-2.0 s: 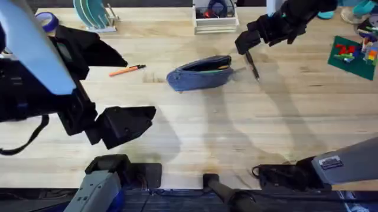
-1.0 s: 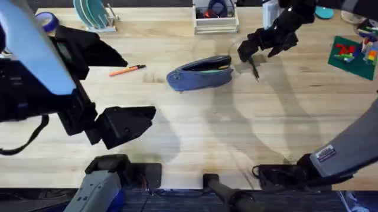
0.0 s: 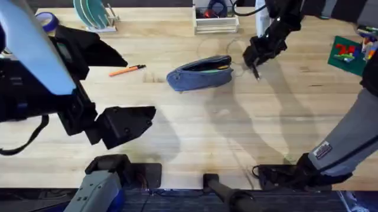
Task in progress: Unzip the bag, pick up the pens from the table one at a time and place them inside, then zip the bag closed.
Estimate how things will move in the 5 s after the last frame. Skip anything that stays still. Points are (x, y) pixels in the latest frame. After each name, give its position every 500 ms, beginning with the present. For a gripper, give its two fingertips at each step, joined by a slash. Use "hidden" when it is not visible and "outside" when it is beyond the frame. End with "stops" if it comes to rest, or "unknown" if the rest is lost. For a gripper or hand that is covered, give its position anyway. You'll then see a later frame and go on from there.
black pen: (252, 65) (253, 65) (258, 49) (253, 43) (243, 55) (226, 59) (216, 62) (209, 65) hidden (204, 72) (205, 71)
robot's right gripper: (250, 64)/(256, 63) (253, 63)/(253, 63) (256, 51)/(256, 51) (250, 41)/(250, 41) (242, 55)/(242, 55) (224, 61)/(224, 61) (213, 60)/(213, 60) (206, 64)/(206, 63) (206, 69)/(205, 66) (209, 79)/(202, 54) (209, 78)/(204, 53)

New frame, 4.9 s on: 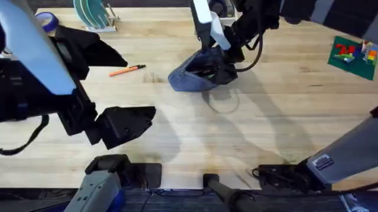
robot's left gripper: (128, 65)/(153, 104) (128, 65)/(153, 104) (128, 65)/(153, 104) (128, 65)/(153, 104) (128, 65)/(153, 104) (128, 65)/(153, 104) (128, 65)/(153, 104) (127, 65)/(152, 104) (115, 52)/(139, 83) (123, 59)/(135, 86) (119, 55)/(128, 77)
robot's right gripper: (209, 79)/(202, 54) (217, 70)/(216, 41) (227, 57)/(237, 27) (249, 64)/(271, 38) (264, 82)/(289, 58) (267, 83)/(293, 59) stops

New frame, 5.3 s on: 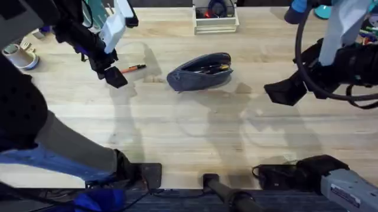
orange pen: (128, 70) (128, 70) (128, 70) (128, 70) (129, 75) (132, 75) (135, 69) (134, 45) (158, 32) (204, 37) (221, 49)
robot's left gripper: (119, 60)/(127, 80) (123, 61)/(129, 81) (124, 64)/(130, 83) (124, 65)/(130, 84) (126, 72)/(128, 78) (127, 74)/(128, 74) (135, 72)/(135, 72) (126, 40)/(126, 40) (155, 33)/(155, 33) (195, 38)/(195, 38) (213, 50)/(213, 50)

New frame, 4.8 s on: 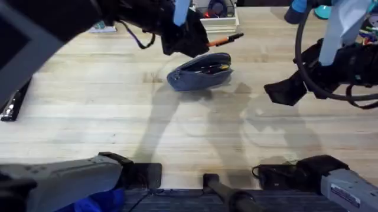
orange pen: (219, 42) (224, 59) (216, 67) (208, 68) (205, 69) stops
robot's left gripper: (209, 44)/(209, 44) (217, 59)/(217, 59) (210, 68)/(210, 68) (202, 69)/(202, 69) (197, 59)/(205, 80) (197, 59)/(204, 81) (193, 45)/(202, 72) (171, 56)/(185, 89) (132, 67)/(157, 103) (126, 76)/(151, 109) (131, 87)/(152, 111)

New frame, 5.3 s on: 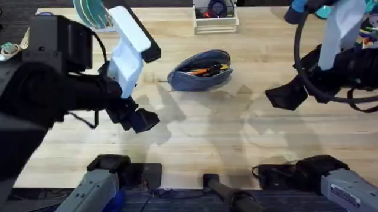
robot's left gripper: (137, 86)/(155, 111) (139, 81)/(151, 105) (139, 69)/(149, 93) (136, 65)/(147, 89) stops
robot's right gripper: (267, 89)/(293, 66) (267, 88)/(293, 67) (252, 90)/(273, 73) (230, 84)/(247, 61) (193, 73)/(212, 60) (182, 73)/(203, 76) (166, 77)/(189, 88) (159, 81)/(183, 95) (162, 71)/(183, 92) (160, 75)/(182, 93) (157, 70)/(179, 89)

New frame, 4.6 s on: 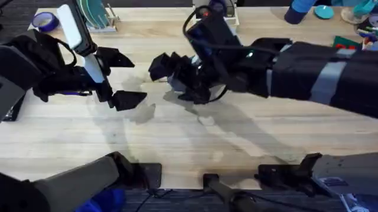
robot's right gripper: (157, 78)/(180, 95) (157, 68)/(178, 88) (156, 66)/(176, 87) (157, 67)/(176, 88) (158, 67)/(175, 86) (167, 77)/(167, 77) (167, 77)/(167, 77) (170, 74)/(170, 74) (170, 69)/(171, 69) (173, 67)/(173, 67) (174, 67)/(174, 67)

